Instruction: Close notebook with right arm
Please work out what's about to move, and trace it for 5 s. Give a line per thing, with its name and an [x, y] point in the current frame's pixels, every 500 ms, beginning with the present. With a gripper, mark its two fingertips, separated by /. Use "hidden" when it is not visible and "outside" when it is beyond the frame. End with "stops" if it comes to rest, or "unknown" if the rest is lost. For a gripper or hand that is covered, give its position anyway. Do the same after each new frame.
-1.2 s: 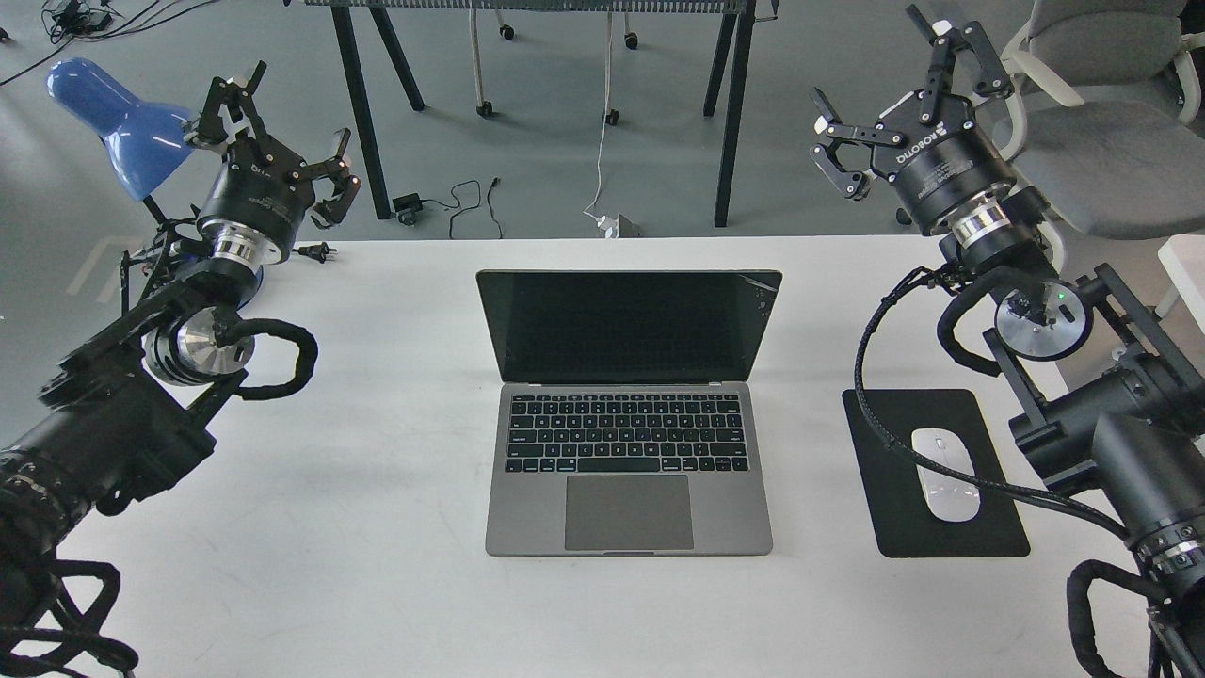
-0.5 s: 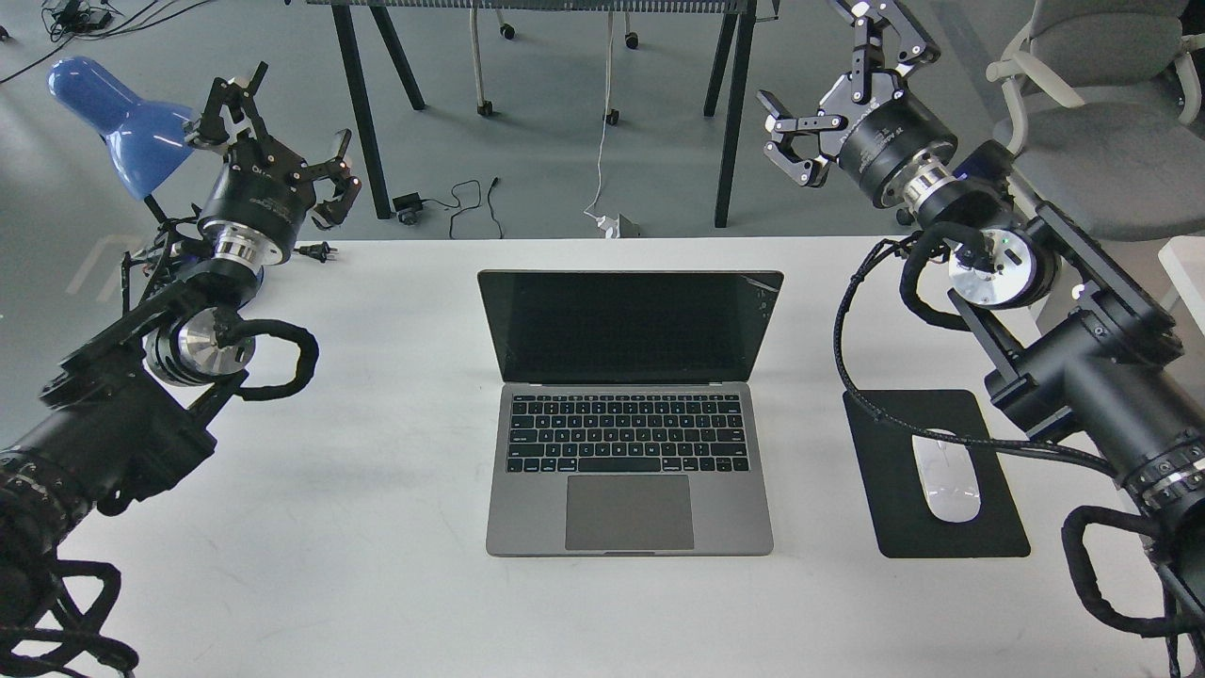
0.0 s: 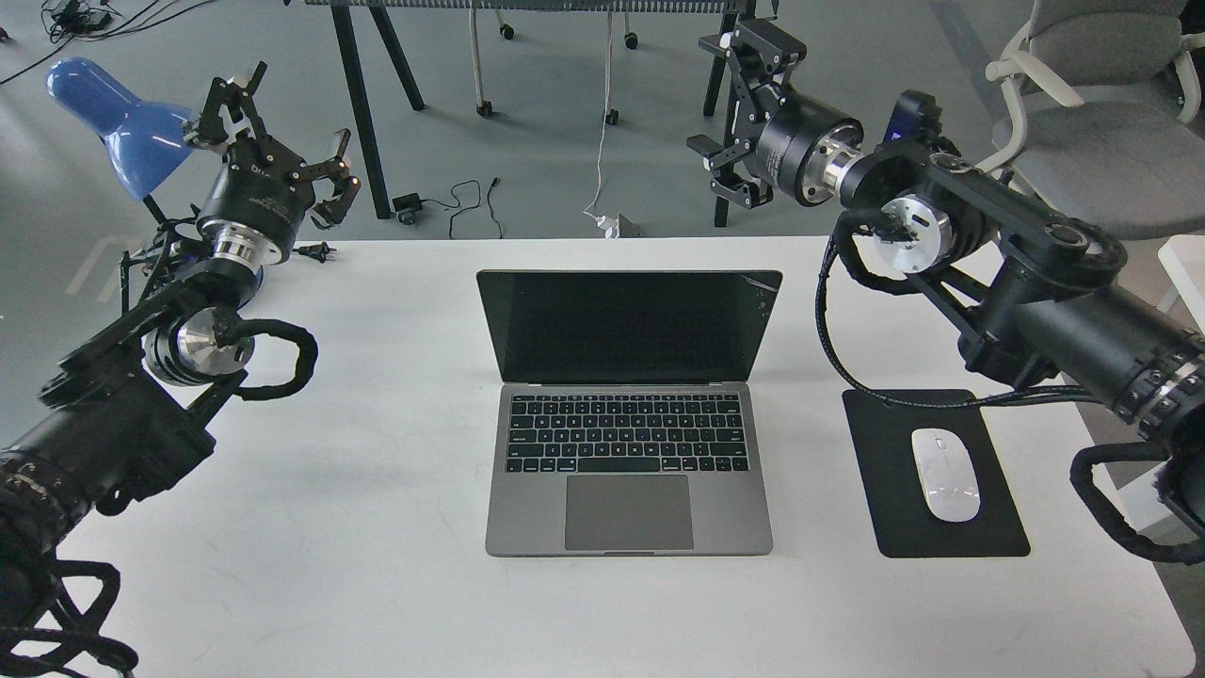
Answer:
grey laptop: [629, 412] [629, 414] [629, 415] [629, 421] [629, 440] [629, 461] stops
robot's right gripper: [710, 36]/[694, 128] [671, 110]/[682, 191] [678, 141]/[695, 217] [666, 164]/[688, 238] [652, 224]/[683, 294] [638, 294]/[676, 360] [644, 376]/[689, 434] [665, 420]/[709, 478] [675, 444]/[718, 503] [679, 458]/[721, 518] [667, 260]/[689, 334]

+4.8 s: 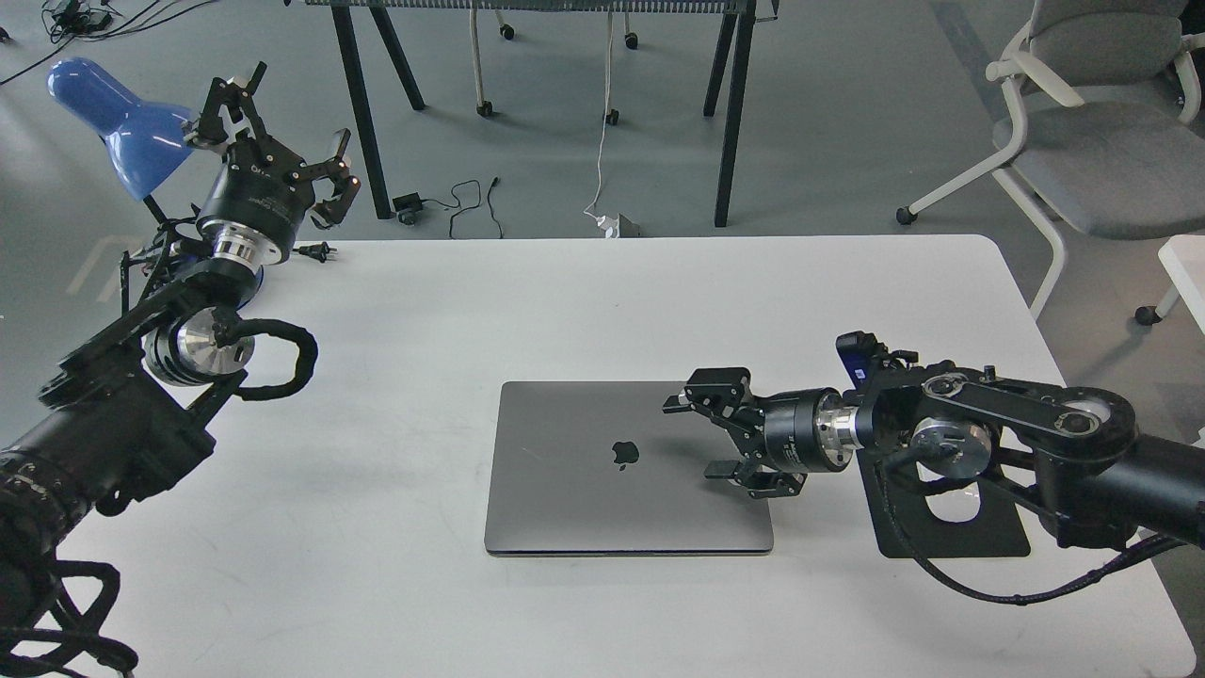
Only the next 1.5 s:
robot's right gripper: [667, 412]/[706, 474] [746, 71]/[728, 164] outside/[806, 44] [870, 1]/[784, 83]

